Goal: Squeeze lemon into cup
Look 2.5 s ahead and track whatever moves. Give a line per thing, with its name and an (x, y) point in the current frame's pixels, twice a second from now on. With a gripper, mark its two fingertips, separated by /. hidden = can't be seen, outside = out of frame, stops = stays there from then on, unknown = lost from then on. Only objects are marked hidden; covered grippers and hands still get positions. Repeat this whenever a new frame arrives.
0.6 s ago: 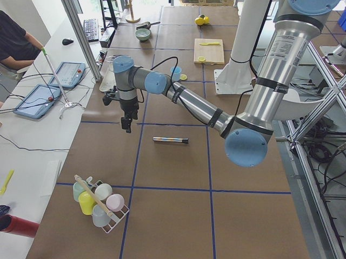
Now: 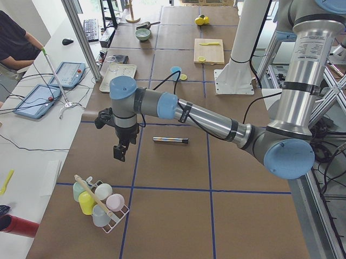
robot's left gripper: (123, 160)/(133, 144) (137, 190)/(146, 171) (138, 192)/(146, 173) (136, 184)/(143, 165) stops

